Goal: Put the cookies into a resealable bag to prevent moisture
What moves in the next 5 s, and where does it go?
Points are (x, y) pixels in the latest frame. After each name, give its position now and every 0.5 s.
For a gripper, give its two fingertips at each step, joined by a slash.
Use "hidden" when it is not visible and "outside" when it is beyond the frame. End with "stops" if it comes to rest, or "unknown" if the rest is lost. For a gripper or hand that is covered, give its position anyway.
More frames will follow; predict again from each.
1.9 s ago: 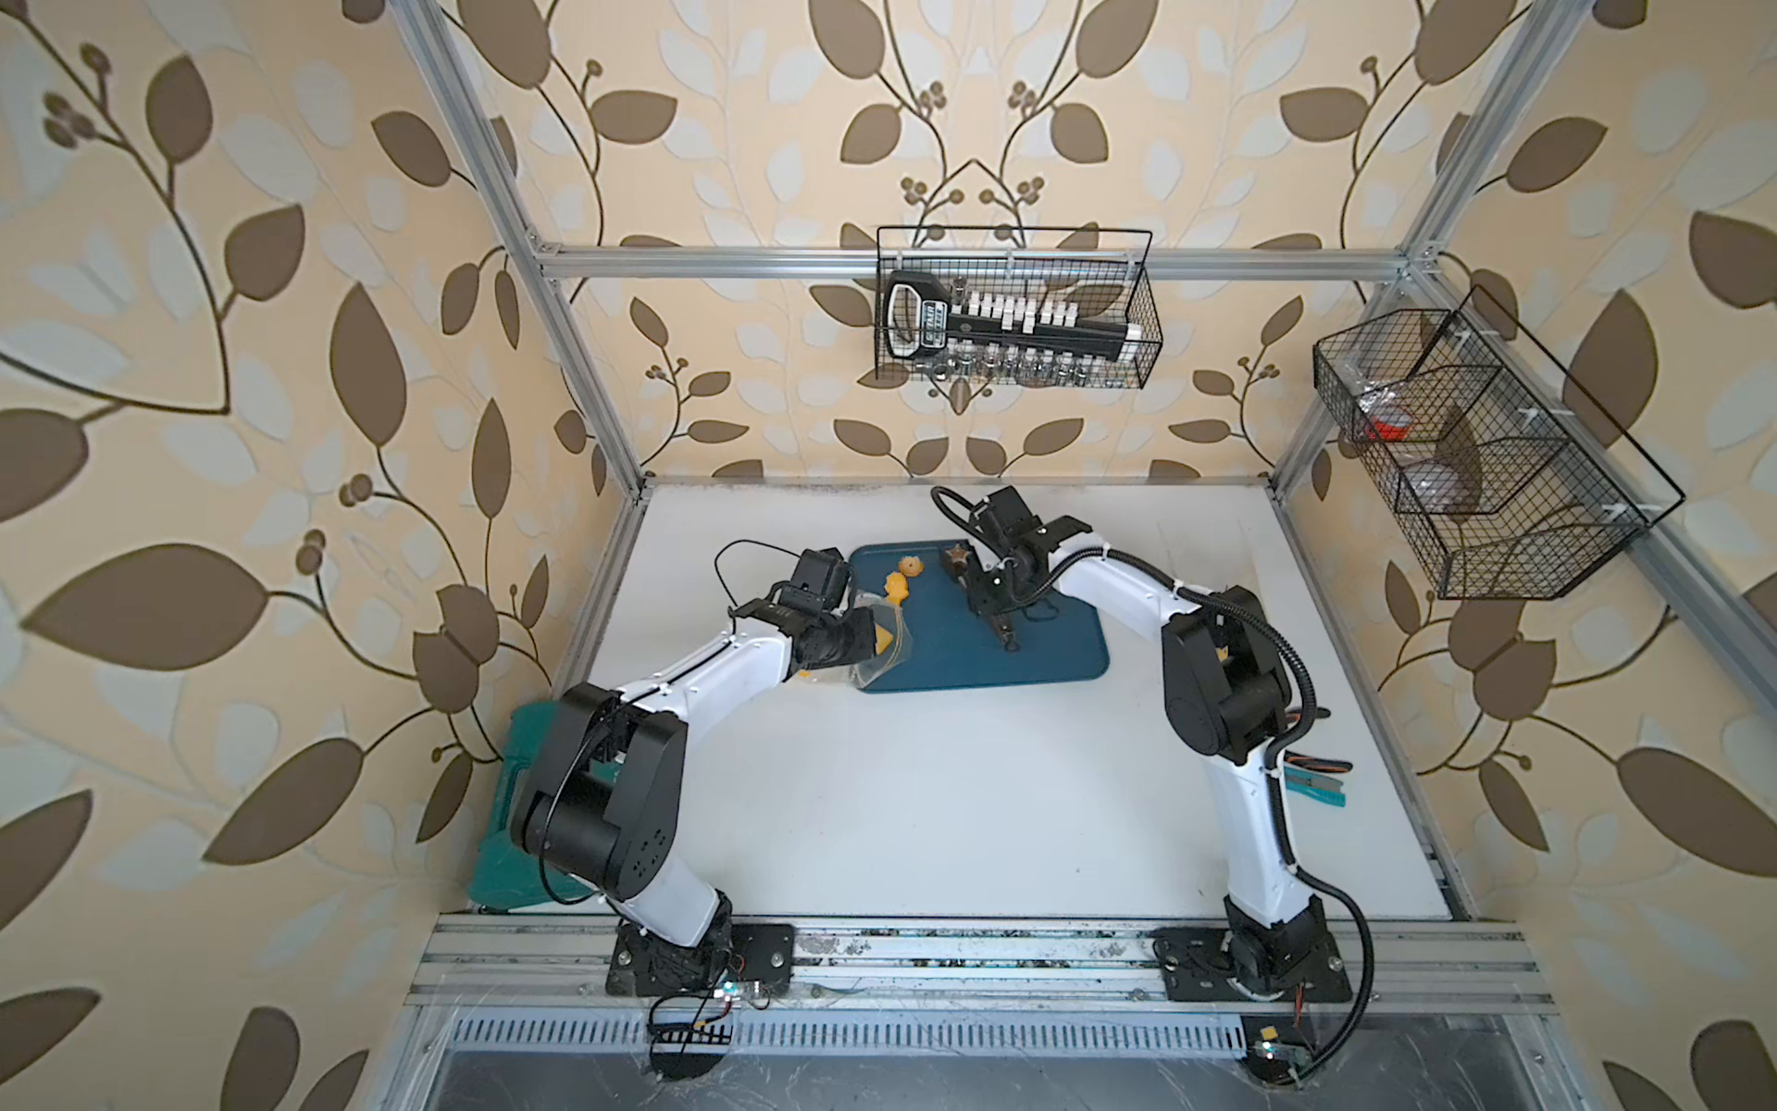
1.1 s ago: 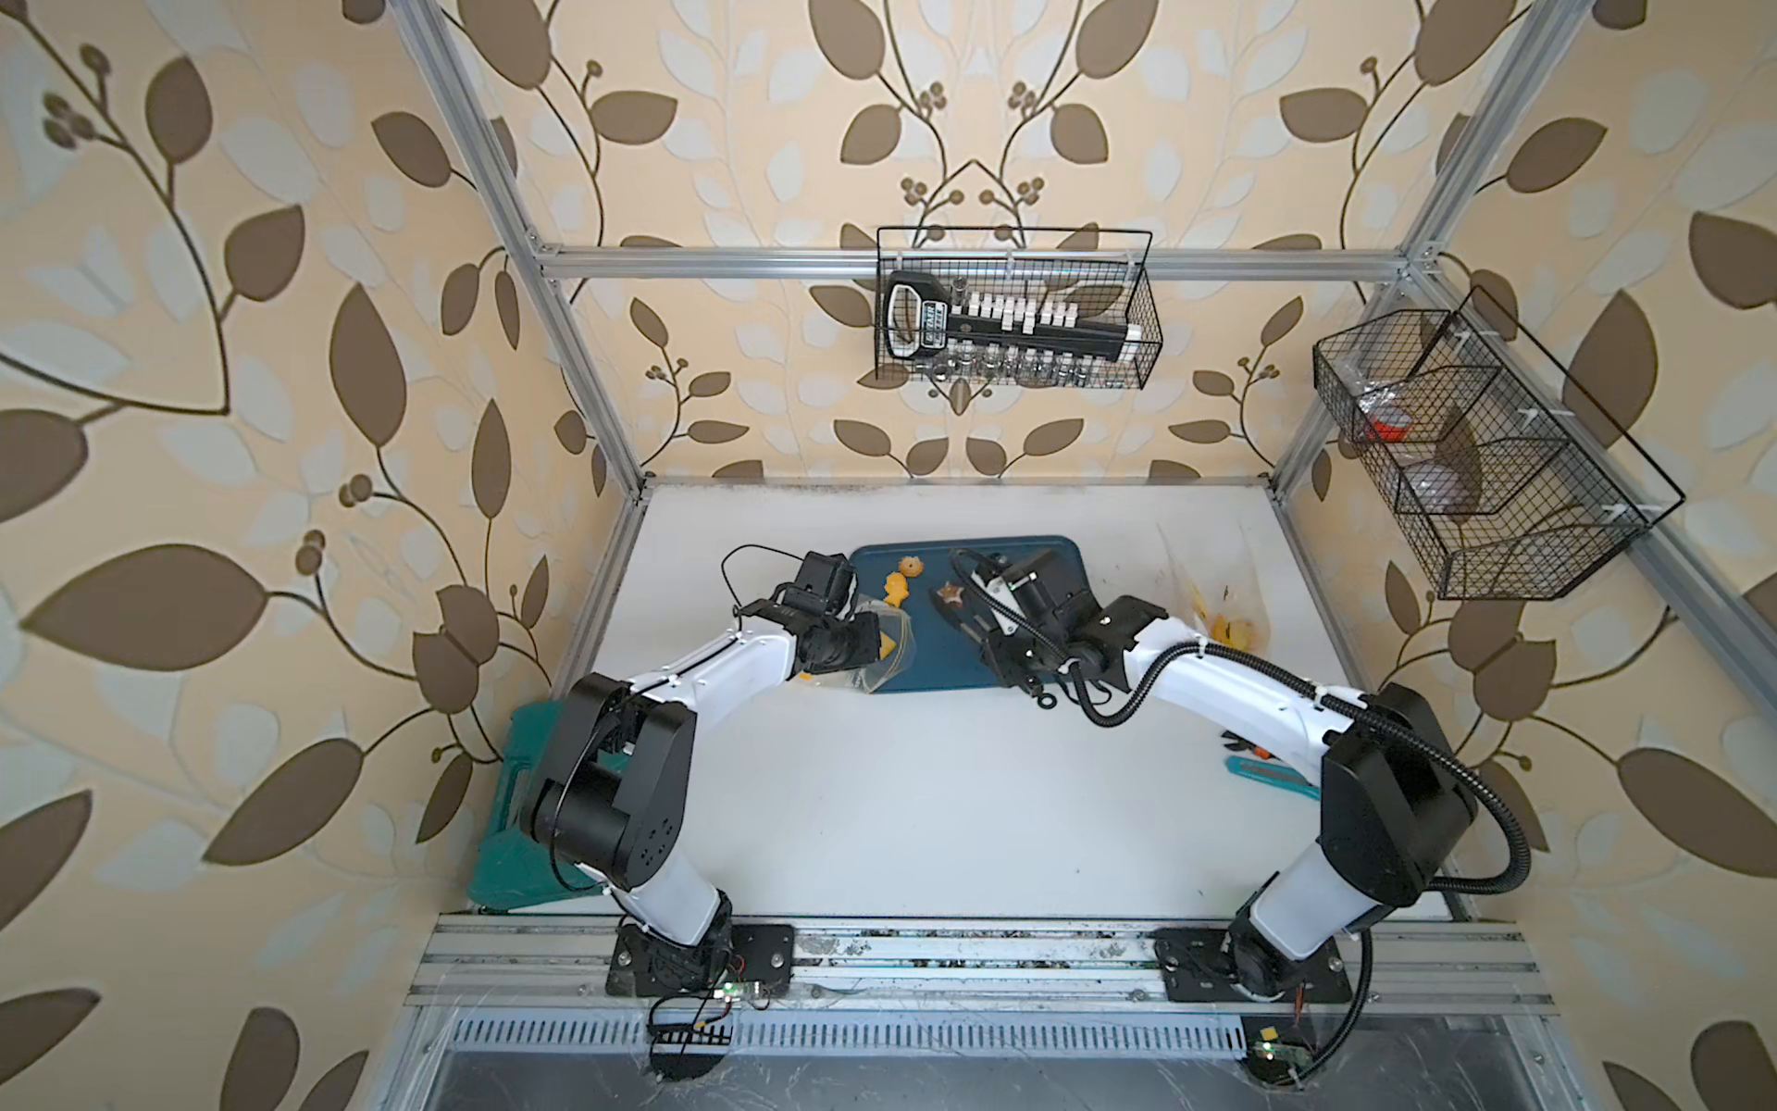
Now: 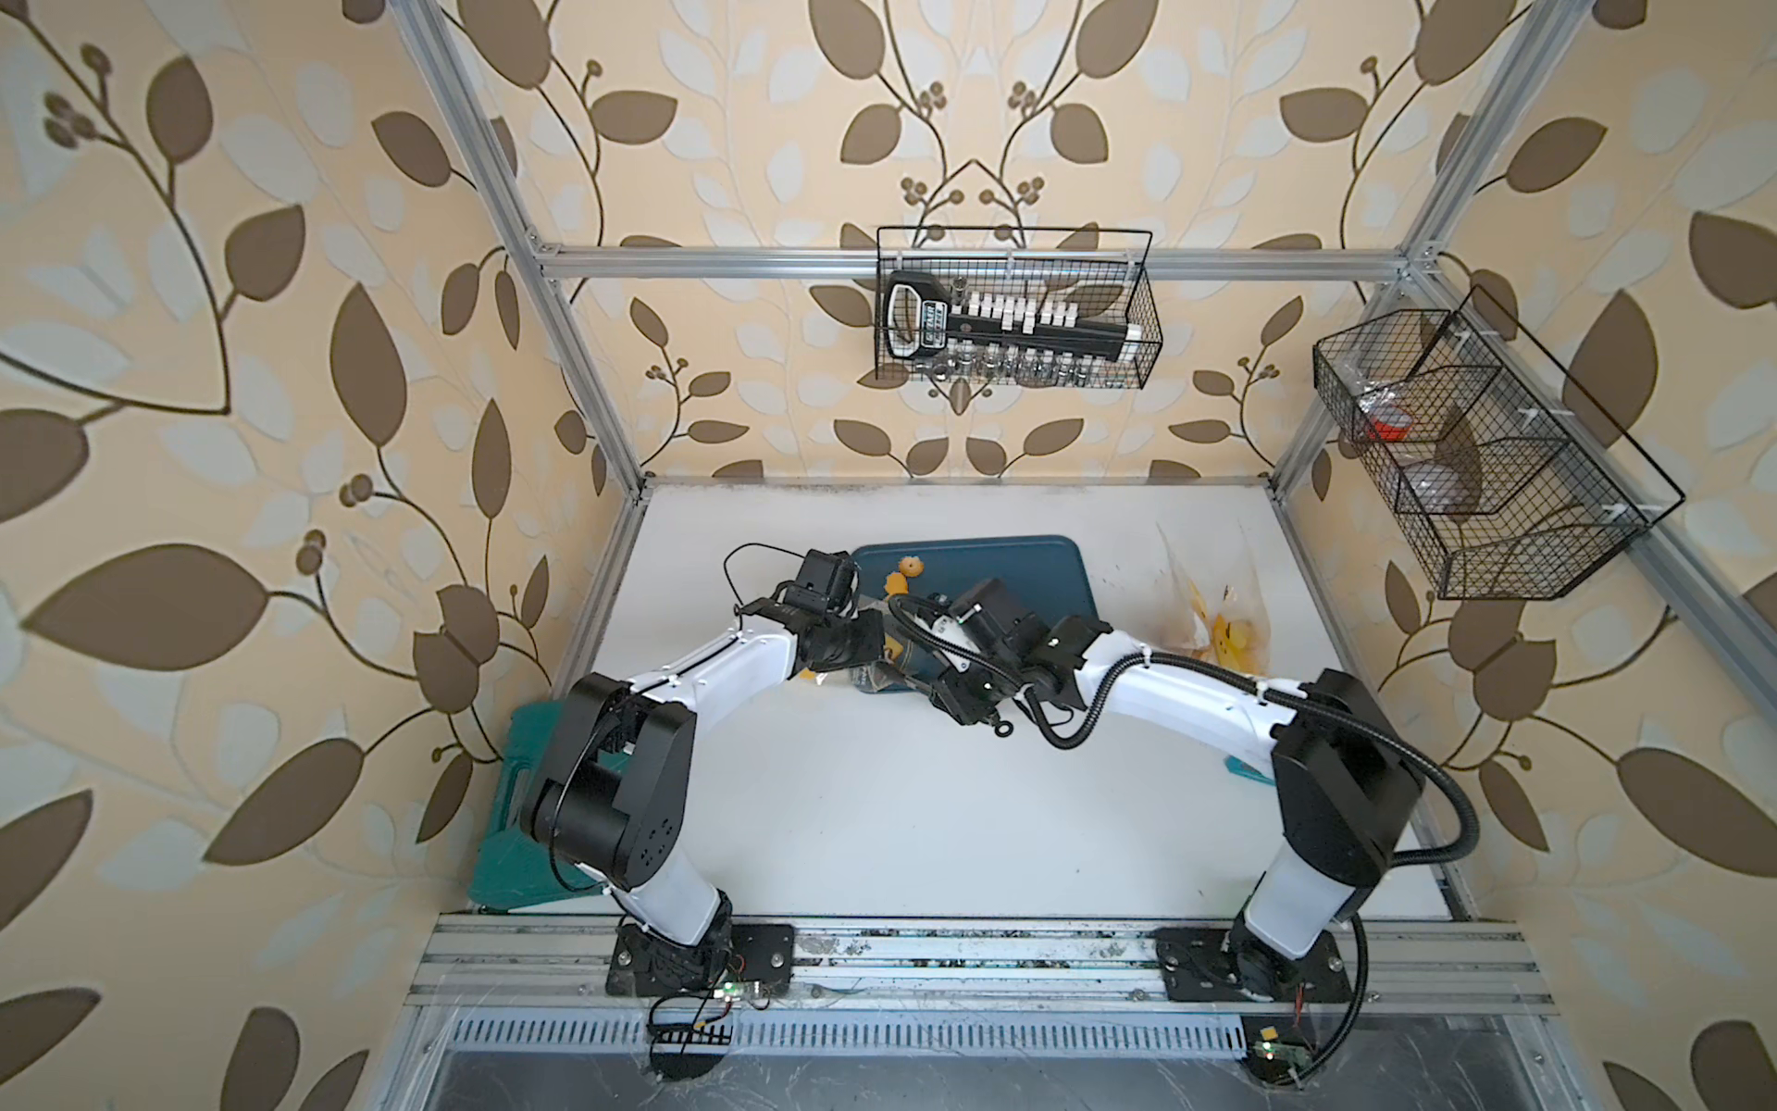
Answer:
black tongs: (936, 680) (965, 645) (949, 623) (947, 628) (975, 647) (963, 673) (934, 660) (931, 644) (936, 629) (940, 614) (956, 623)
fish-shaped orange cookie: (897, 586) (897, 586) (897, 586) (912, 592) (933, 607) (905, 631) (886, 638) stops
robot's left gripper: (875, 646)/(876, 646) (858, 646)/(859, 646) (840, 638)/(841, 638) (840, 638)/(841, 637) (847, 635)/(848, 635) (865, 614)/(866, 613) (870, 617)/(871, 616) (864, 617)/(865, 617) (858, 631)/(859, 630) stops
robot's right gripper: (933, 700)/(958, 678) (979, 674)/(1004, 661) (932, 635)/(964, 622) (920, 640)/(942, 631) (982, 657)/(999, 650) (967, 695)/(981, 686) (913, 674)/(938, 657) (973, 693)/(997, 678) (961, 622)/(991, 614) (930, 614)/(957, 606) (956, 631)/(974, 626)

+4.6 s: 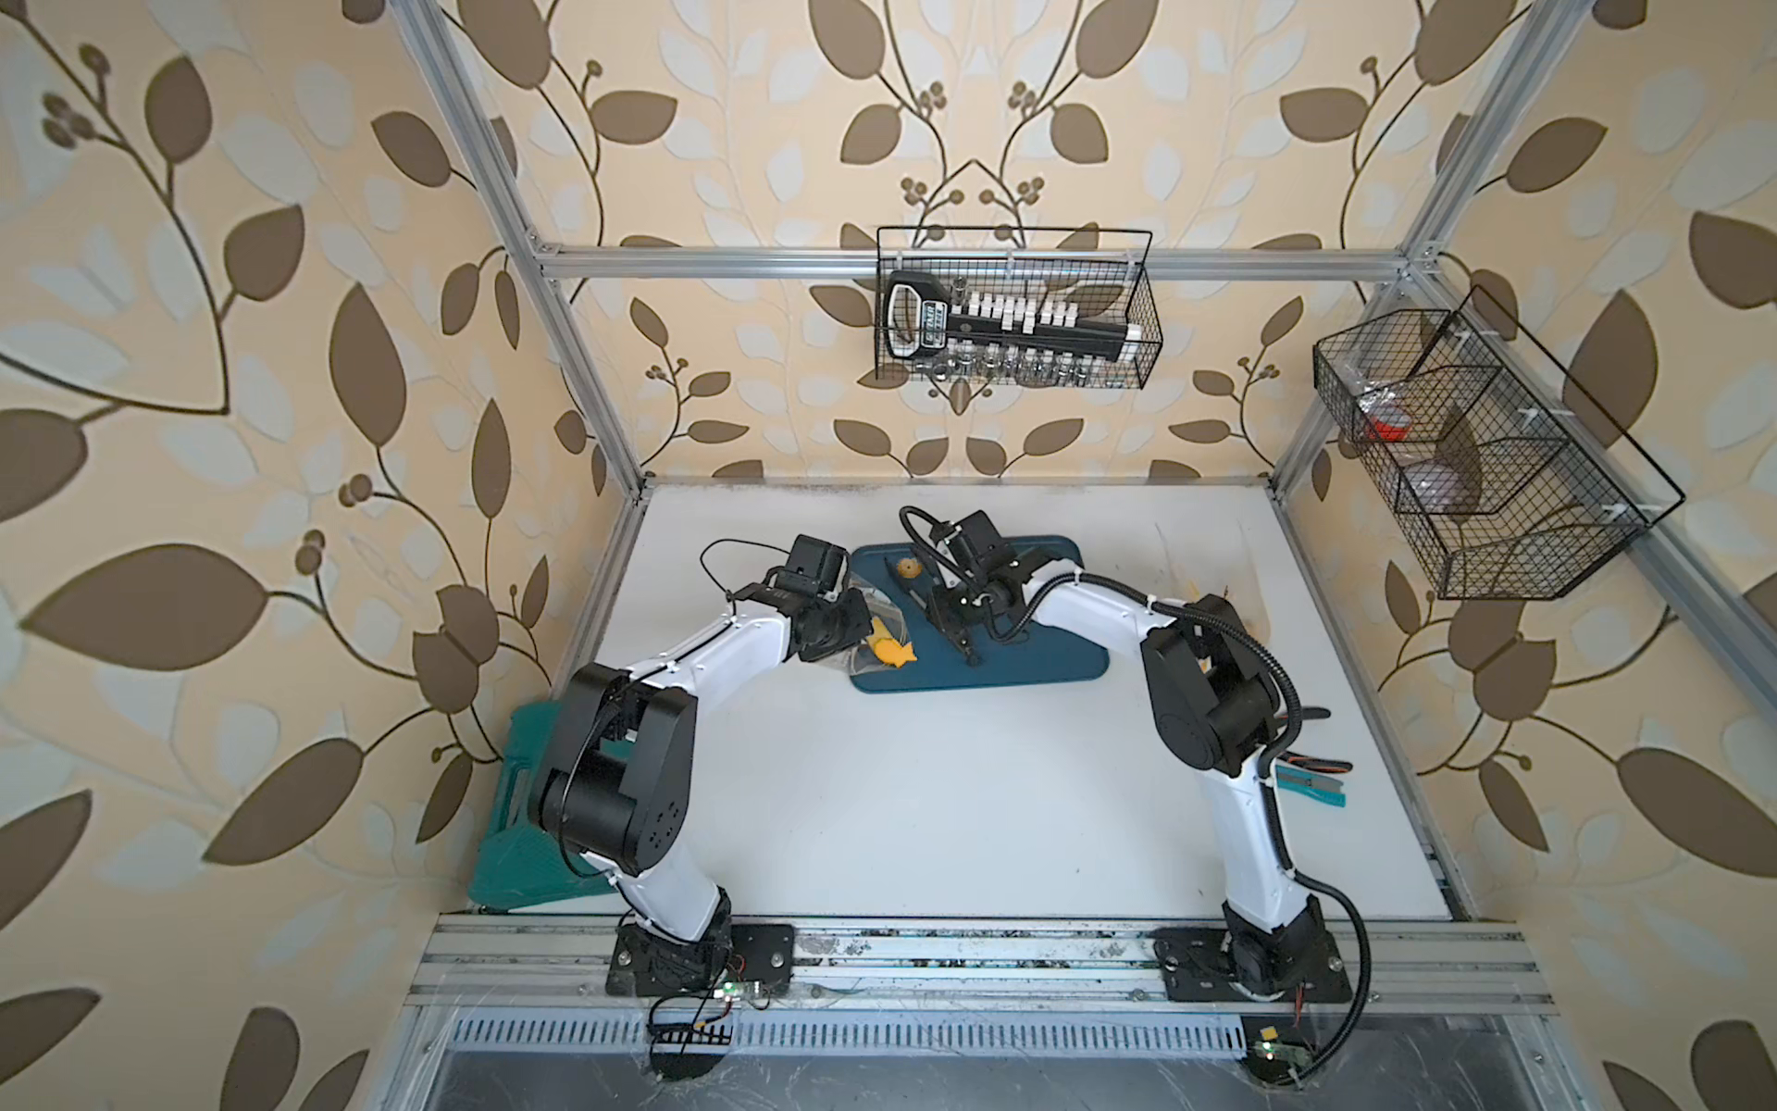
black tongs: (941, 611) (960, 626) (979, 641) (994, 654) (992, 662) (990, 669) (988, 675) (988, 675) (988, 665) (978, 651) (965, 654)
round orange cookie: (911, 567) (927, 583) (942, 600) (954, 614) (951, 616) (947, 618) (944, 619) (944, 619) (944, 619) (938, 619) (922, 619)
robot's right gripper: (929, 613)/(951, 607) (968, 632)/(986, 626) (1002, 665)/(1020, 659) (985, 662)/(1013, 653) (986, 656)/(1015, 648) (986, 654)/(1018, 650) (969, 699)/(1014, 677) (984, 694)/(1014, 680) (984, 681)/(1014, 668) (979, 676)/(1008, 664) (1004, 674)/(1022, 667)

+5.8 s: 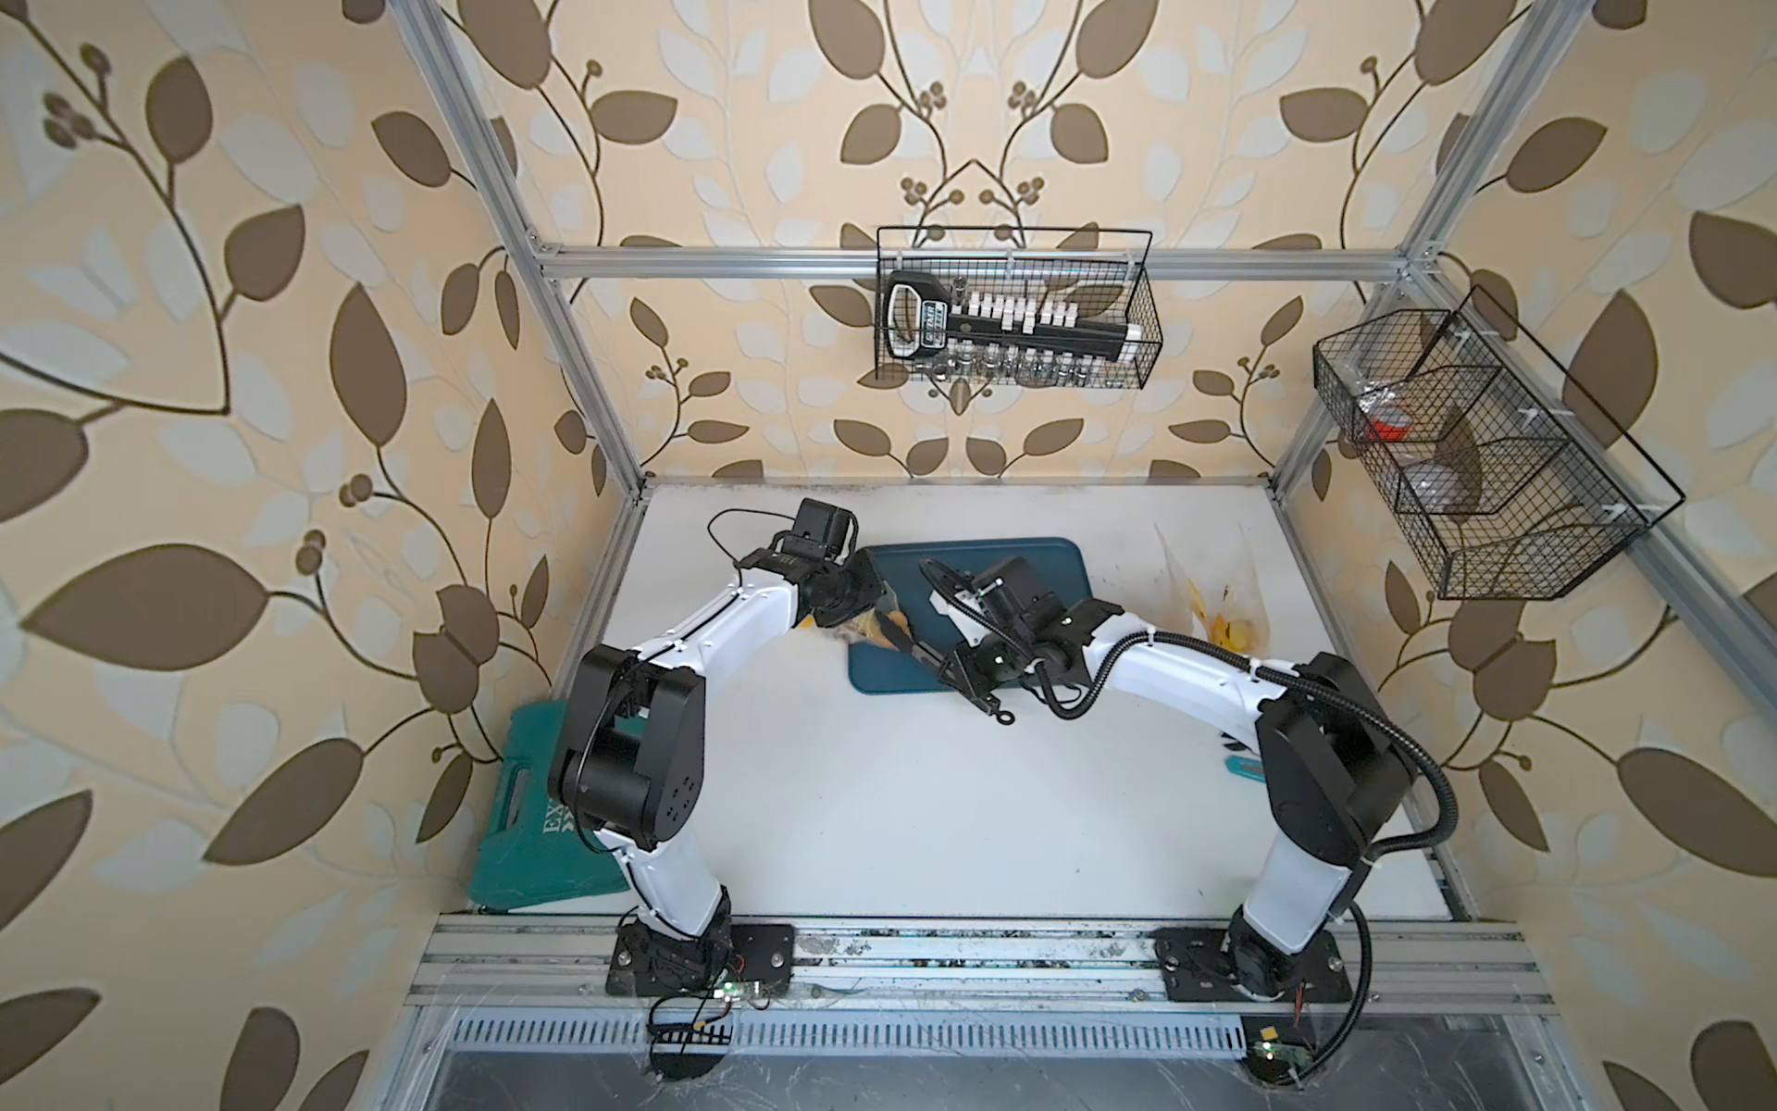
black tongs: (944, 658) (929, 646) (983, 669) (984, 691) (992, 690) (980, 682) (939, 665) (911, 650) (959, 674) (989, 692) (977, 686)
round orange cookie: (897, 619) hidden (925, 663) (928, 658) (947, 644) (940, 635) (896, 632) (866, 630) stops
robot's right gripper: (938, 677)/(950, 671) (917, 668)/(942, 655) (988, 686)/(1015, 674) (977, 722)/(1006, 705) (984, 721)/(1005, 708) (982, 695)/(995, 687) (938, 698)/(949, 690) (905, 671)/(931, 652) (964, 706)/(983, 693) (986, 717)/(997, 711) (983, 699)/(994, 699)

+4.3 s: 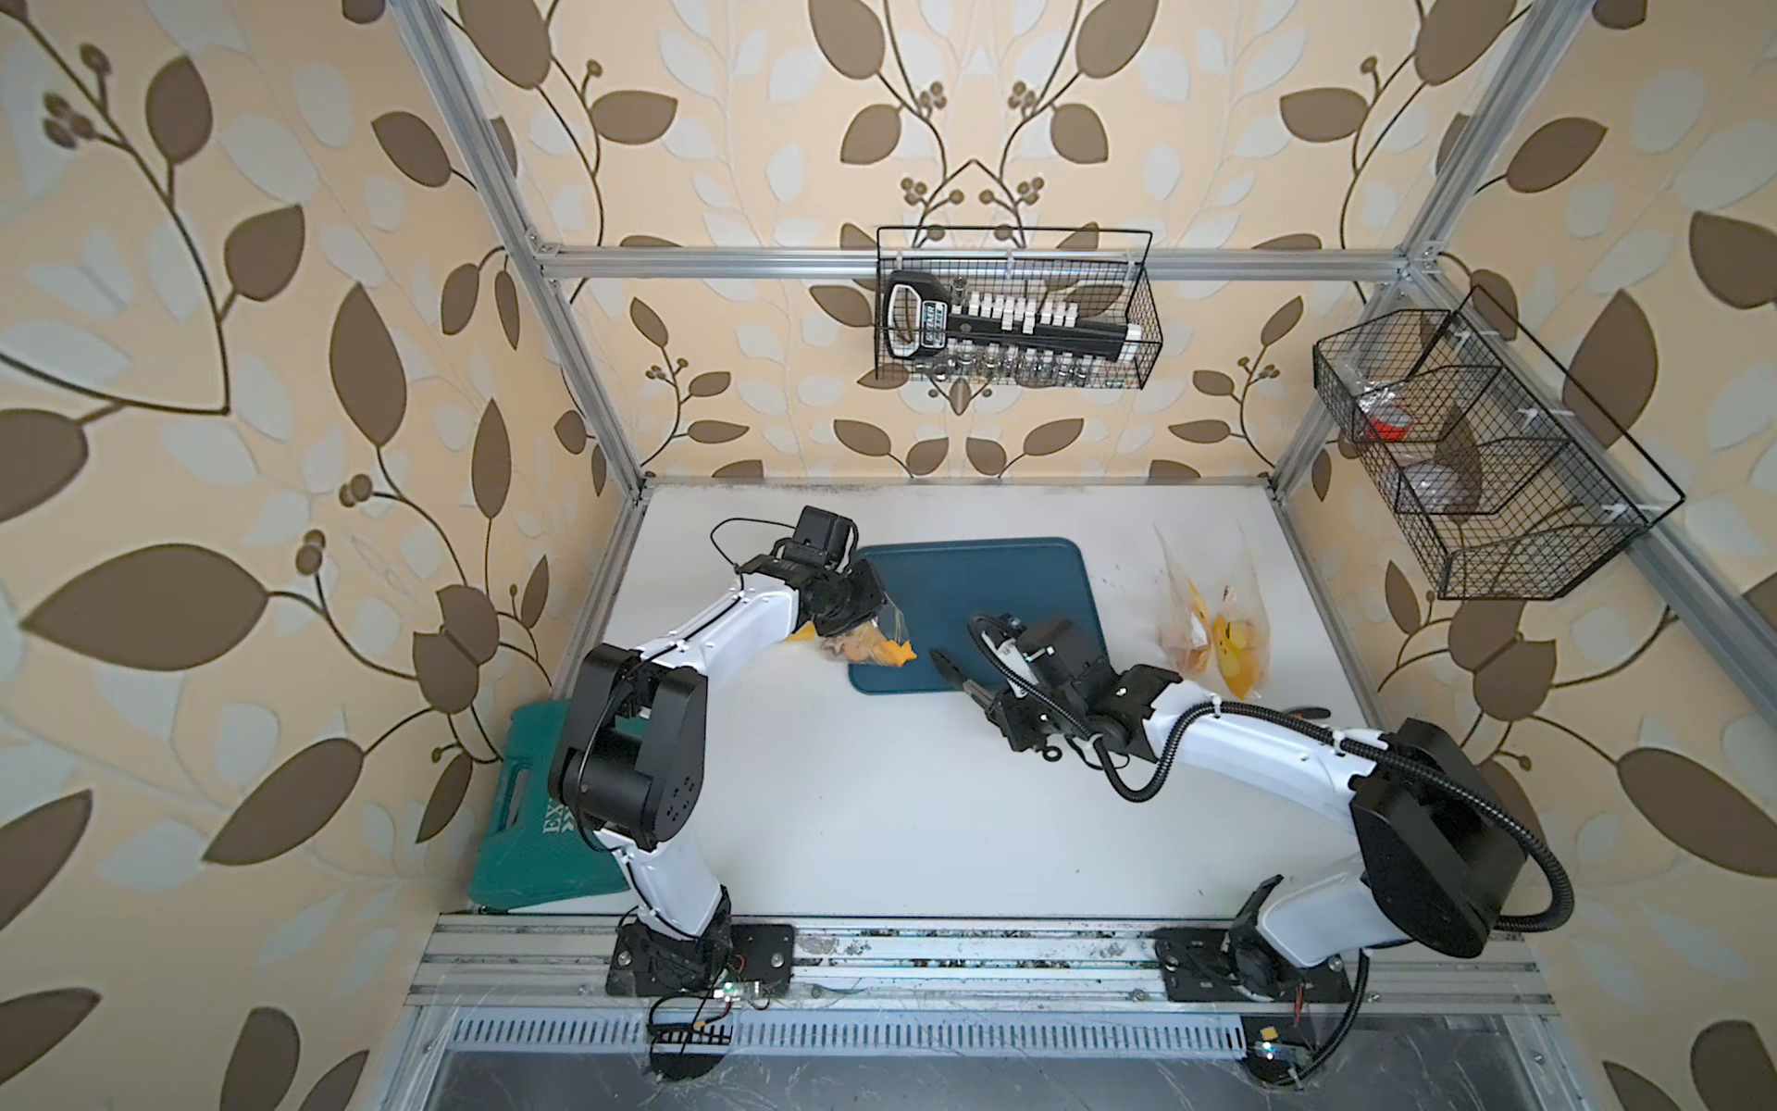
clear resealable bag: (855, 625) (857, 619) (858, 614) (855, 614) (854, 615) (852, 617) (852, 617) (852, 617) (852, 614) (883, 633) (920, 657)
black tongs: (994, 694) (982, 688) (963, 680) (983, 670) (1026, 688) (1069, 705) stops
small orange cookie: (855, 642) (860, 635) (863, 630) (863, 630) (863, 630) (863, 630) (863, 630) (863, 630) (863, 630) (889, 652) (921, 679)
fish-shaped orange cookie: (891, 653) (897, 647) (900, 642) (899, 639) (898, 639) (897, 639) (897, 639) (897, 639) (897, 637) (914, 660) (934, 690)
round orange cookie: (866, 642) (873, 634) (877, 628) (877, 628) (877, 628) (877, 628) (877, 628) (877, 628) (877, 628) (898, 647) (924, 671)
robot's right gripper: (988, 714)/(999, 708) (984, 704)/(995, 702) (962, 689)/(971, 692) (992, 685)/(1003, 686) (1051, 711)/(1073, 710) (1049, 728)/(1107, 725) (1011, 665)/(1053, 657) (919, 628)/(944, 615) (898, 611)/(911, 605) (902, 608)/(903, 607) (927, 591)/(928, 591)

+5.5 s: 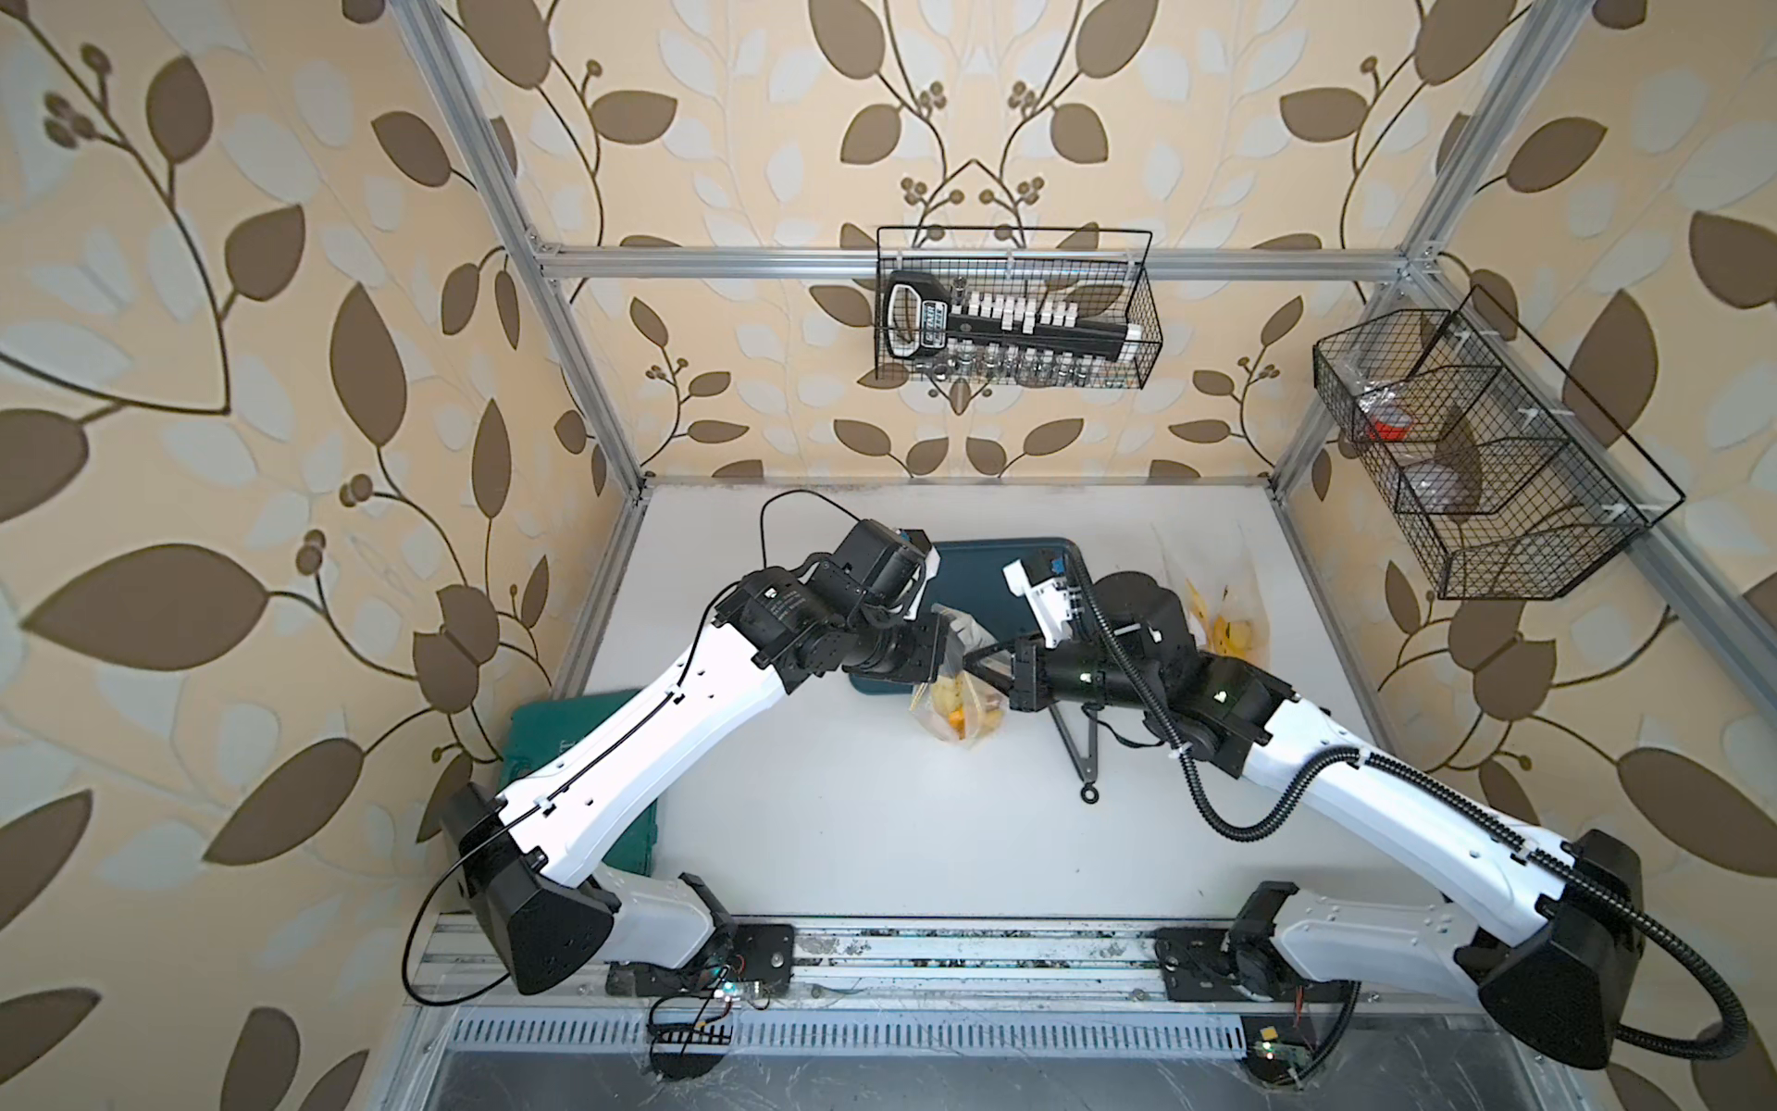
clear resealable bag: (958, 680) (977, 705) (979, 690) (989, 685) (994, 686) (984, 687) (968, 690) (949, 687) (925, 670) stops
small orange cookie: (952, 705) (972, 755) (968, 736) (971, 728) (976, 729) (966, 728) (946, 723) (925, 718) (902, 711) (902, 711) (891, 700)
fish-shaped orange cookie: (955, 719) (952, 761) (956, 745) (956, 734) (958, 737) (948, 737) (927, 730) (906, 724) (888, 719) (888, 719) (877, 705)
round orange cookie: (950, 694) (986, 728) (980, 702) (981, 695) (986, 702) (976, 711) (955, 720) (934, 726) (916, 719) (914, 719) (902, 711)
robot's left gripper: (937, 658)/(939, 658) (876, 672)/(946, 685) (907, 666)/(953, 705) (931, 703)/(955, 749) (960, 691)/(979, 726) (967, 691)/(969, 693) (948, 703)/(948, 704) (910, 667)/(910, 668) (883, 651)/(883, 653) (881, 658)/(881, 659) (867, 642)/(867, 644)
robot's right gripper: (966, 662)/(967, 662) (1000, 660)/(1001, 661) (1002, 635)/(1003, 635) (1030, 651)/(1032, 651) (1030, 651)/(1032, 651) (1032, 650)/(1033, 650) (1056, 641)/(1081, 637) (1049, 672)/(1100, 637) (1006, 704)/(1037, 663) (978, 653)/(995, 607) (963, 664)/(967, 641)

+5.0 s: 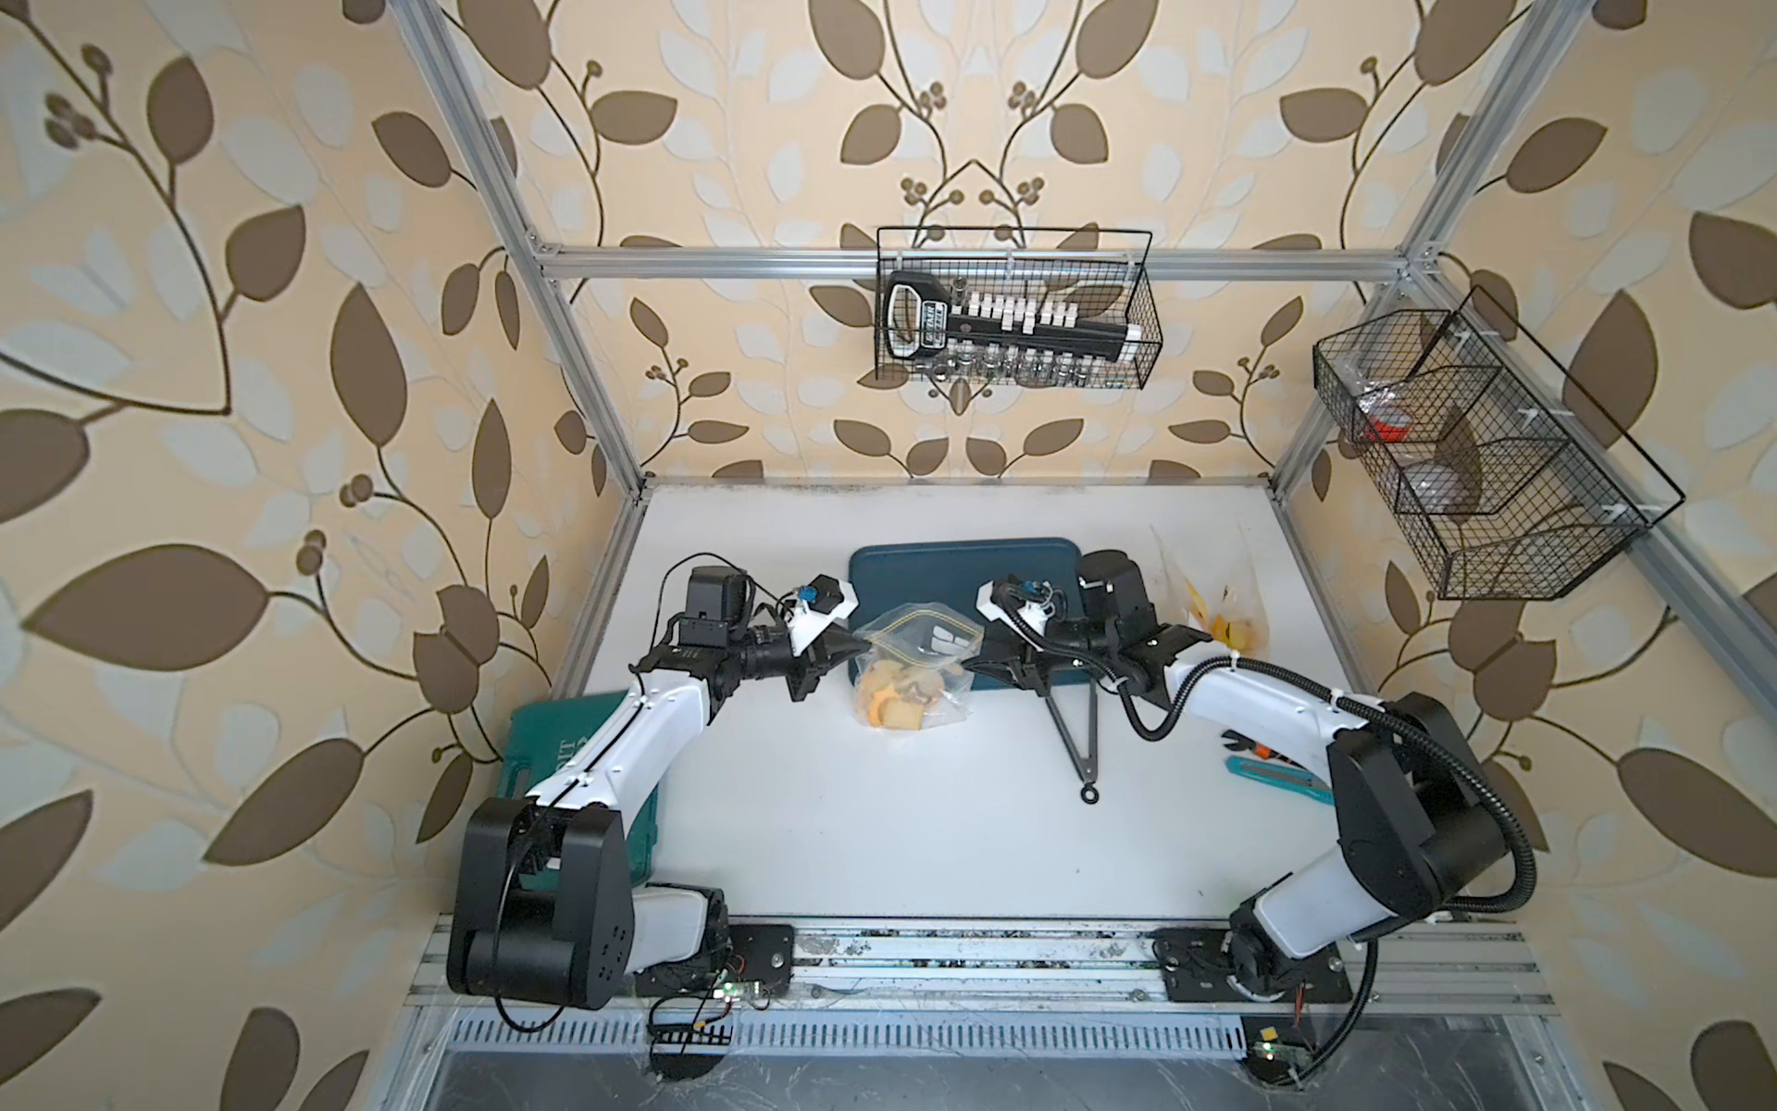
clear resealable bag: (914, 667) (908, 669) (915, 678) (924, 691) (935, 719) (933, 717) (933, 713) stops
small orange cookie: (891, 700) (886, 700) (898, 703) (909, 709) (918, 732) (916, 730) (918, 729) (915, 723) stops
fish-shaped orange cookie: (877, 705) (869, 705) (884, 707) (898, 712) (906, 735) (902, 733) (904, 732) (902, 726) stops
round orange cookie: (902, 711) (897, 711) (907, 714) (918, 721) (927, 744) (925, 742) (926, 740) (925, 734) stops
robot's left gripper: (867, 642)/(867, 643) (860, 632)/(860, 633) (852, 624)/(852, 625) (882, 658)/(883, 660) stops
robot's right gripper: (963, 664)/(967, 641) (956, 657)/(960, 642) (960, 635)/(960, 634) (967, 701)/(968, 700) (987, 721)/(1003, 696) (995, 713)/(995, 711) (972, 701)/(980, 680) (965, 692)/(970, 677) (944, 680)/(945, 678) (923, 667)/(924, 661) (907, 671)/(908, 669)

